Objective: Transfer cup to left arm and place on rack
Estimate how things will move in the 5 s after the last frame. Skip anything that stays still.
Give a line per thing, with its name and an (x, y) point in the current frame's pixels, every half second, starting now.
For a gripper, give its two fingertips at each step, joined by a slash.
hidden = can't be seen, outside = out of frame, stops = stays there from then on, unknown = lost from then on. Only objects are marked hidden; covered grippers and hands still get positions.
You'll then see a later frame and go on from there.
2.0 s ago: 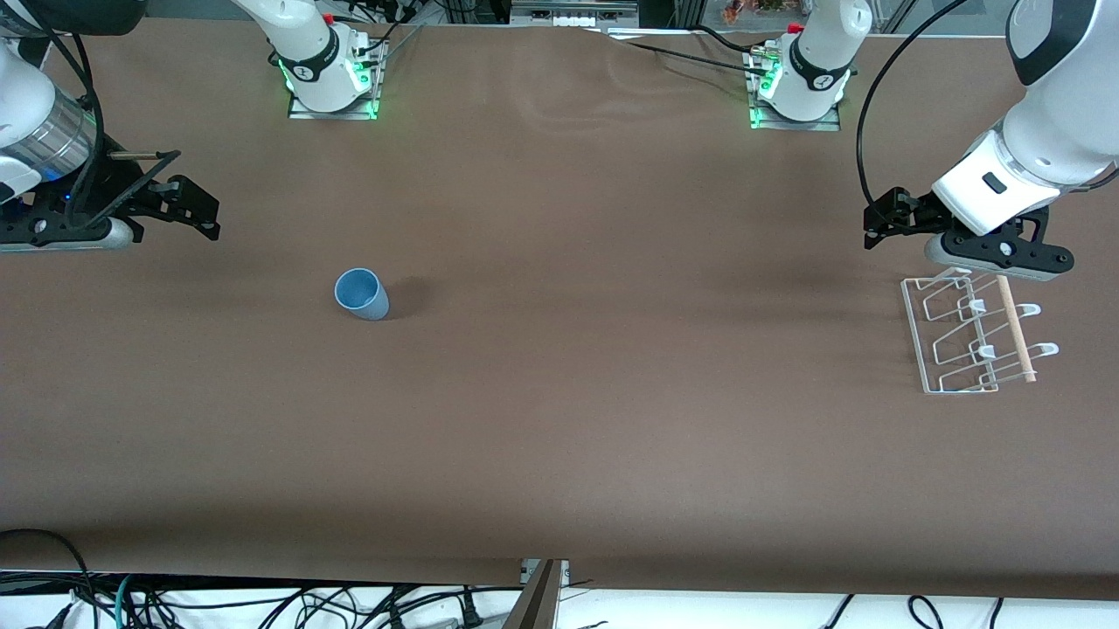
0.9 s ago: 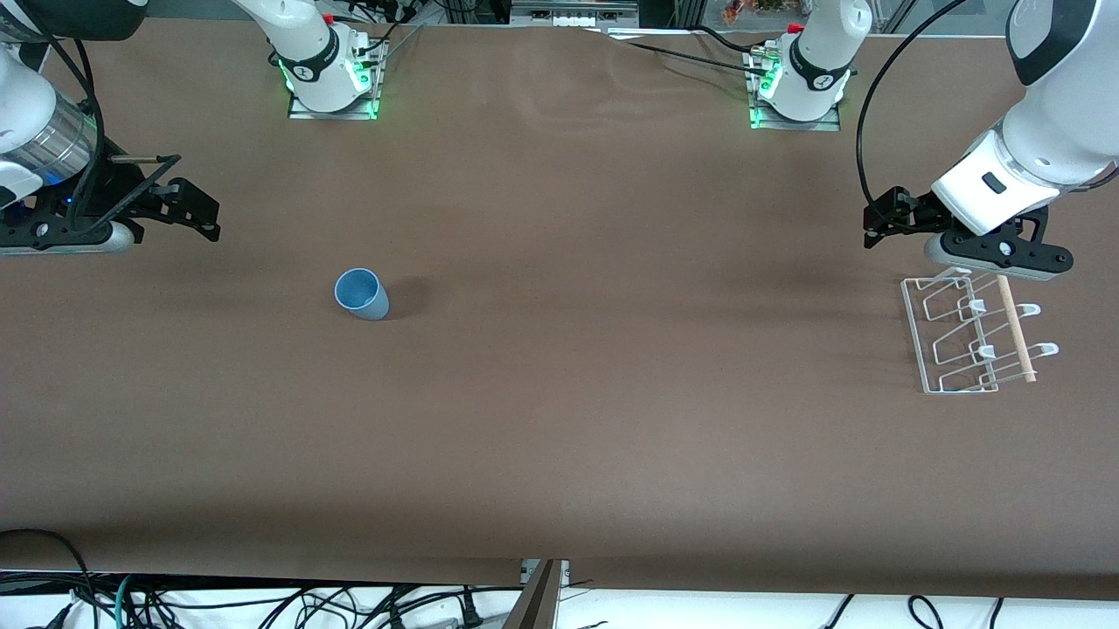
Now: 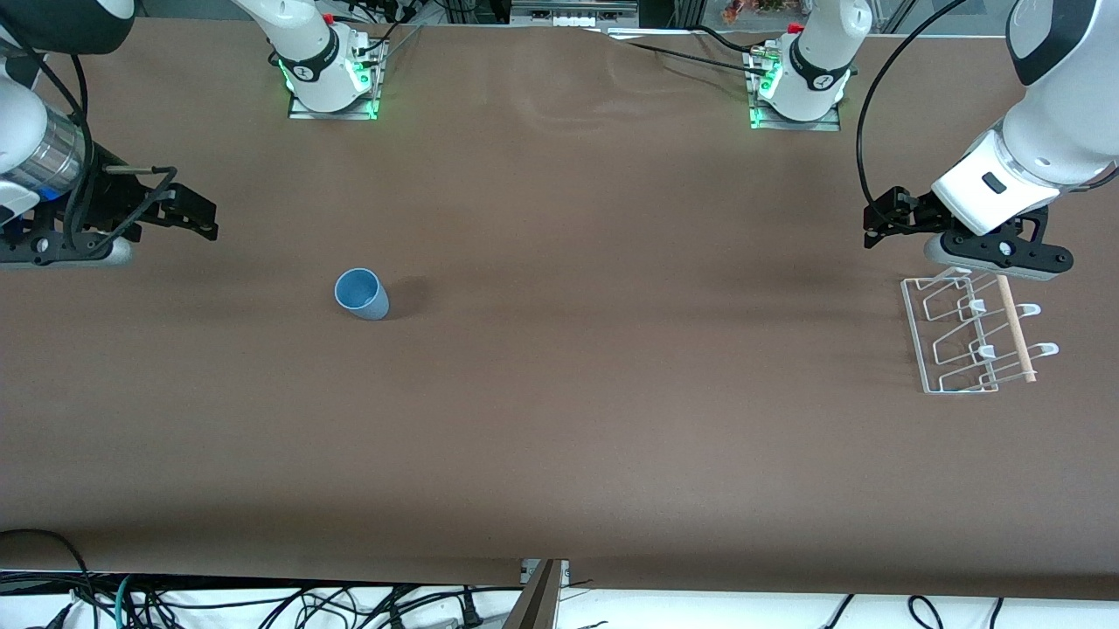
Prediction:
blue plastic cup: (362, 294) (362, 294) (362, 294) (362, 294) (362, 294) (362, 294) (362, 294) (362, 294) (364, 296) (377, 307) (453, 314)
robot's left gripper: (868, 241)/(935, 254) (868, 241)/(935, 254) (868, 241)/(935, 254) (868, 241)/(935, 253) (868, 240)/(935, 252) (868, 239)/(935, 252) (868, 239)/(935, 252) (868, 239)/(935, 252) (868, 239)/(935, 252) (868, 239)/(935, 252) (845, 226)/(911, 241)
robot's right gripper: (142, 235)/(212, 234) (142, 240)/(211, 239) (142, 239)/(211, 238) (142, 239)/(211, 238) (153, 235)/(221, 234) (242, 285)/(298, 281) (296, 289)/(344, 285) (315, 296)/(361, 291) (339, 302)/(355, 300) (347, 309)/(349, 308) (429, 322)/(431, 323)

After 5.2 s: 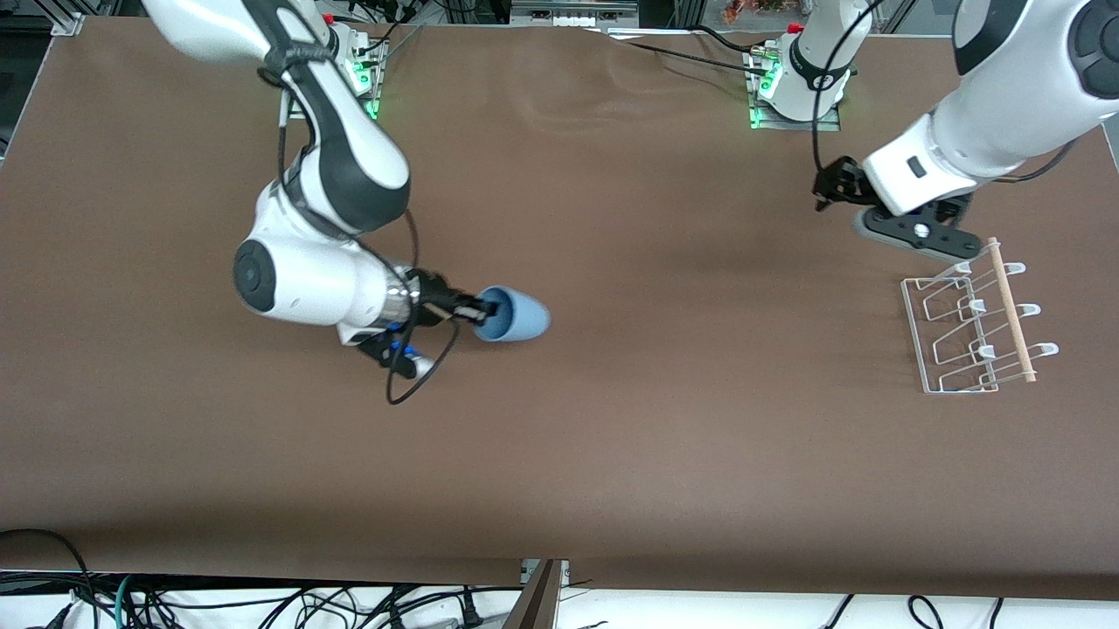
blue plastic cup: (512, 314) (589, 278) (630, 241) (641, 232) (646, 229) (654, 234) (676, 238) (704, 244) (782, 265) (874, 271) (955, 274)
robot's left gripper: (820, 204)/(882, 224) (774, 188)/(823, 226) (710, 169)/(739, 226) (681, 185)/(697, 249) (647, 212)/(656, 268) (645, 217)/(652, 263) (652, 217)/(659, 263) (712, 224)/(719, 269) (803, 242)/(814, 283) (890, 240)/(904, 281) (967, 252)/(987, 292)
robot's right gripper: (495, 307)/(497, 307) (572, 265)/(574, 266) (614, 227)/(616, 228) (621, 221)/(623, 222) (626, 221)/(628, 222) (626, 223)/(628, 224) (576, 242)/(599, 260) (399, 255)/(425, 286) (209, 255)/(236, 282) (166, 249)/(216, 268) (166, 229)/(228, 237)

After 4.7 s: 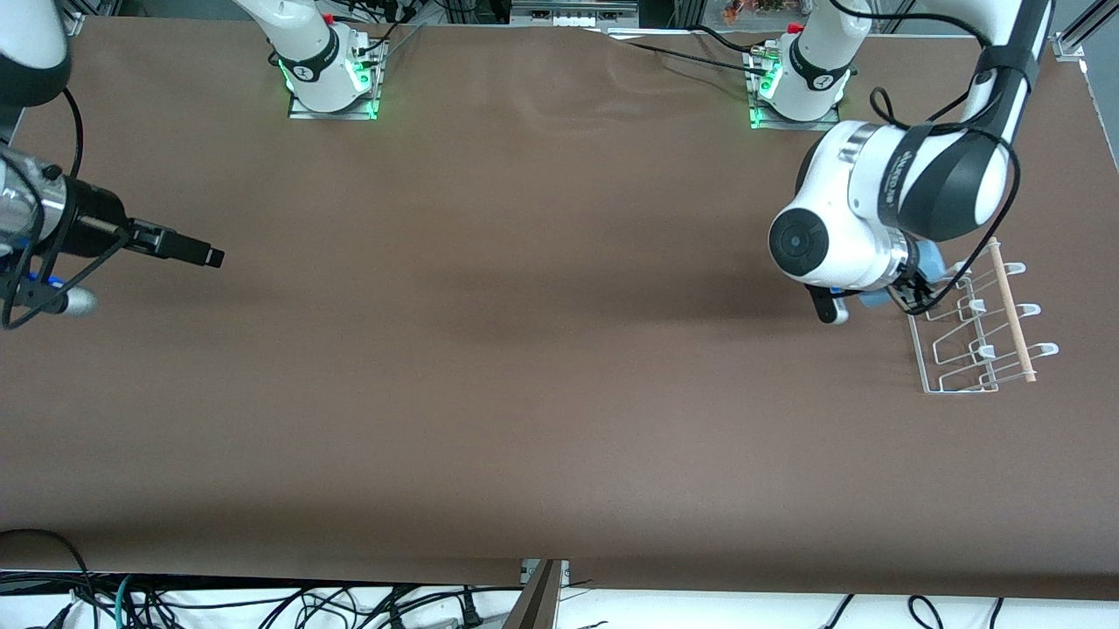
blue plastic cup: (906, 273) (979, 274) (1013, 287) (1009, 280) (1007, 283) (977, 299) (951, 313) stops
robot's left gripper: (914, 246)/(930, 285) (986, 250)/(1006, 290) (1032, 264)/(1051, 304) (1022, 258)/(1041, 295) (1023, 261)/(1042, 296) (1013, 258)/(1035, 298) (1014, 257)/(1041, 303) (983, 249)/(1029, 286) (891, 245)/(949, 263) (882, 264)/(946, 280) (909, 275)/(980, 287)
robot's right gripper: (166, 244)/(219, 260) (165, 233)/(227, 239) (145, 237)/(210, 239) stops

